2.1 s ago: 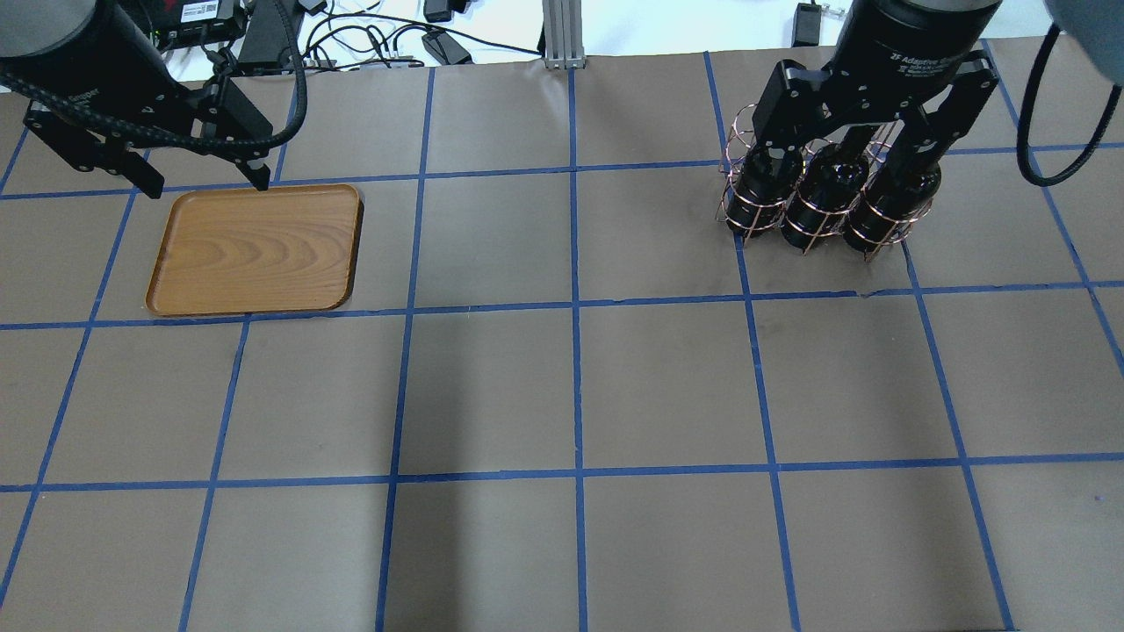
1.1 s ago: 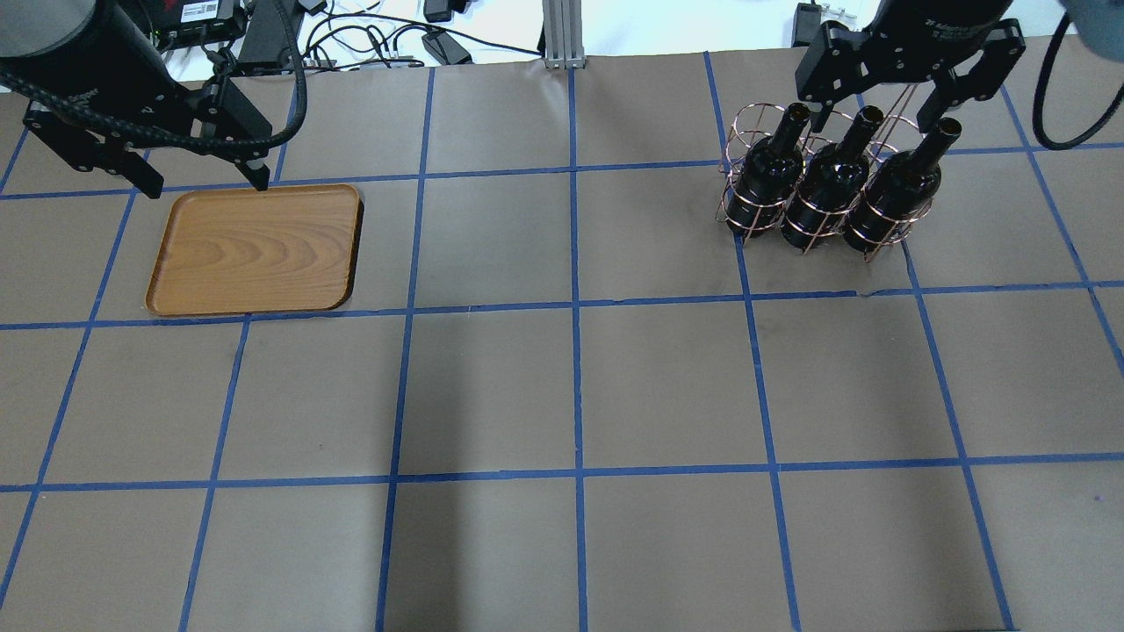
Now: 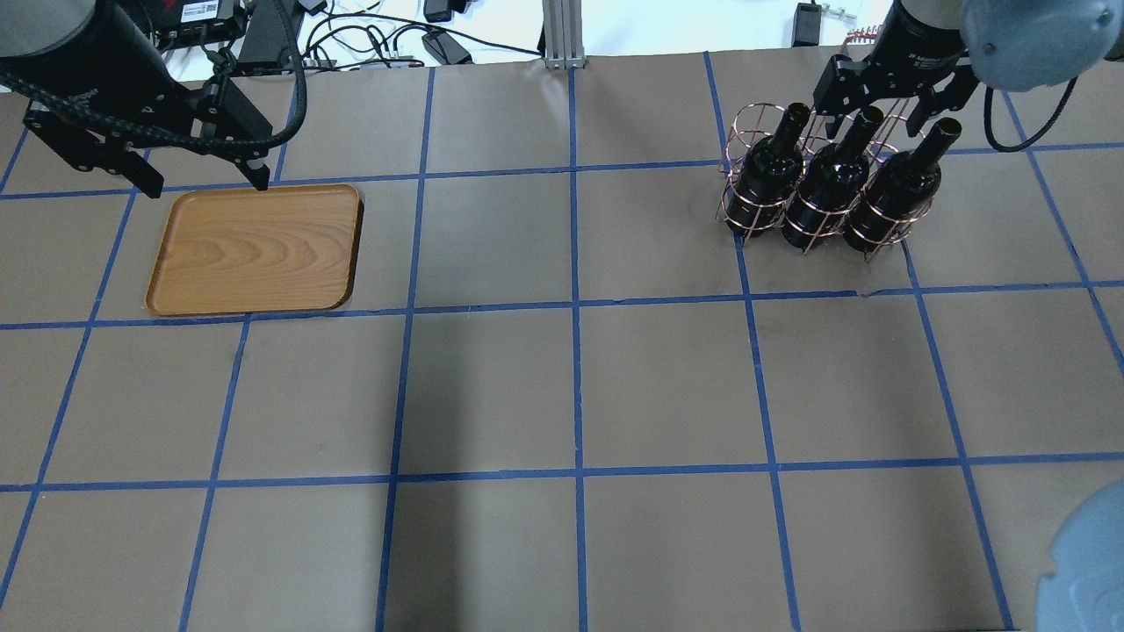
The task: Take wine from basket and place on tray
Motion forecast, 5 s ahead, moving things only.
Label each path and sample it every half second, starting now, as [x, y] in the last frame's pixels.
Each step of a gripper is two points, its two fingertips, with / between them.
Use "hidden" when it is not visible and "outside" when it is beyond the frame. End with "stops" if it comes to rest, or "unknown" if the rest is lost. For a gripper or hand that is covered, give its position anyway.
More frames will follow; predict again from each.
dark wine bottle: [831, 183] [831, 183] [831, 183] [831, 183] [831, 178] [843, 150] [824, 140] [701, 203] [620, 245] [563, 276] [511, 304]
robot's right gripper: [838, 125]/[914, 123] [835, 131]/[903, 130] [837, 136]/[891, 135] [847, 137]/[884, 137] [849, 135]/[877, 135] [861, 87]/[889, 88] [905, 42]/[941, 43] [745, 118]/[783, 122] [544, 223]/[575, 227] [493, 251]/[521, 254] [496, 265]/[523, 269]

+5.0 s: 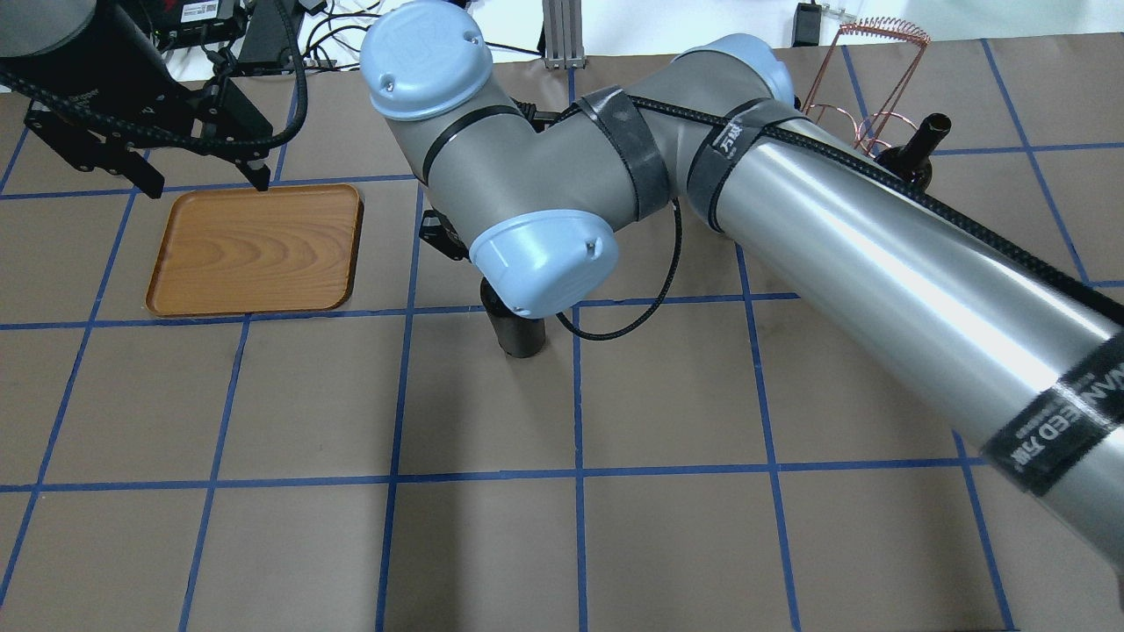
robot's left gripper: [162, 189]/[261, 181] [163, 189]/[262, 181] [163, 189]/[262, 181] [163, 189]/[262, 181] [162, 189]/[261, 181] [162, 189]/[261, 181] [163, 189]/[262, 181] [193, 201]/[290, 188] [341, 216]/[430, 195] [412, 238]/[495, 220] [449, 259]/[529, 243]
robot's right gripper: [495, 265]/[522, 268] [486, 263]/[538, 267] [548, 171]/[636, 174] [738, 126]/[834, 117] [815, 104]/[919, 97] [824, 115]/[929, 107] [821, 120]/[926, 112] [817, 130]/[921, 122] stops

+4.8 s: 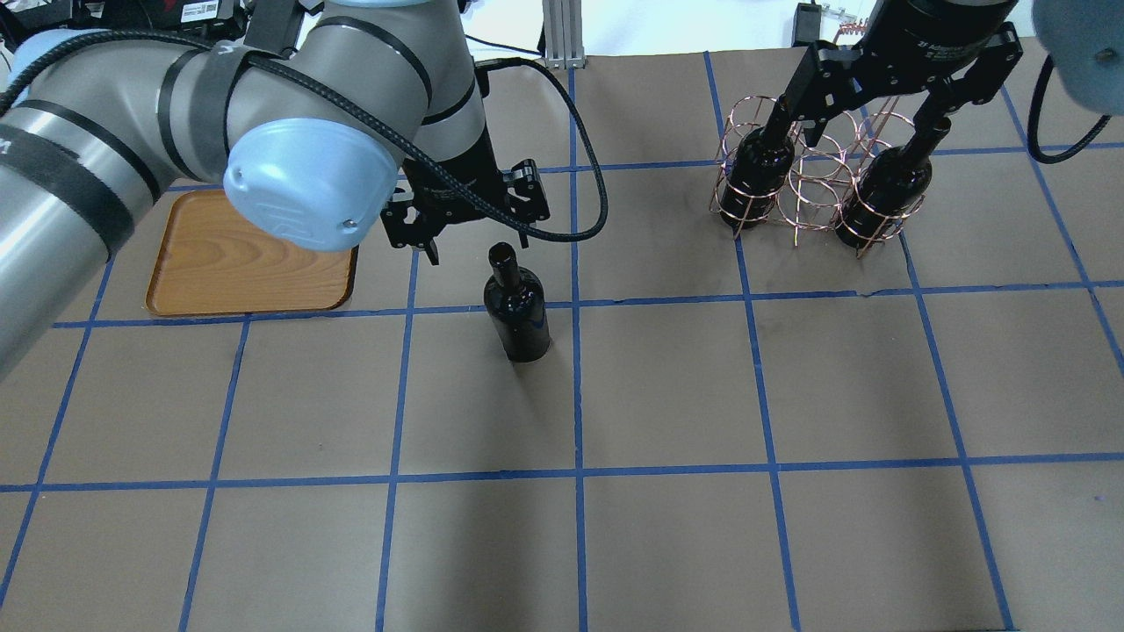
dark wine bottle: [515, 307] [515, 307] [509, 299] [470, 266] [326, 202] [231, 218] [201, 222] [211, 217] [221, 212] stops
robot's left gripper: [438, 254]/[519, 237] [461, 264]/[539, 251] [486, 264]/[522, 260] [447, 222]/[475, 219] [263, 148]/[292, 148] [123, 168]/[150, 170] [118, 161]/[144, 162] [131, 163]/[156, 164] [140, 159]/[164, 160] [137, 154]/[180, 155] [90, 147]/[165, 148]

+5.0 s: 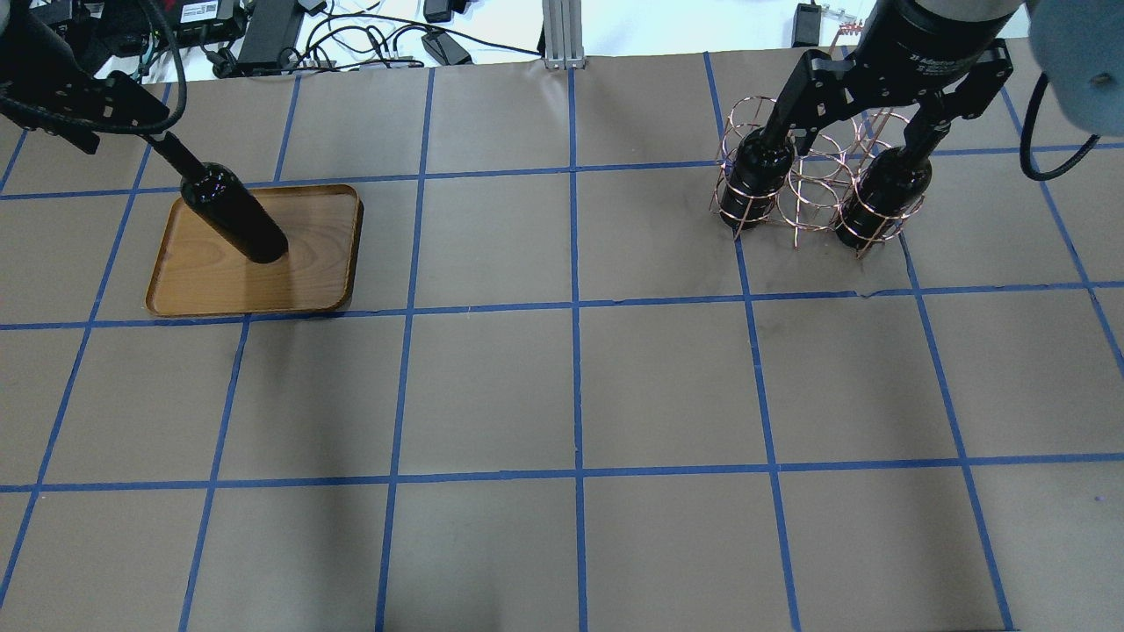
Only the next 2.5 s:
robot's left gripper: [93, 145]/[167, 146] [125, 176]/[215, 169] [217, 193]/[313, 180] [228, 190]/[325, 181] stops

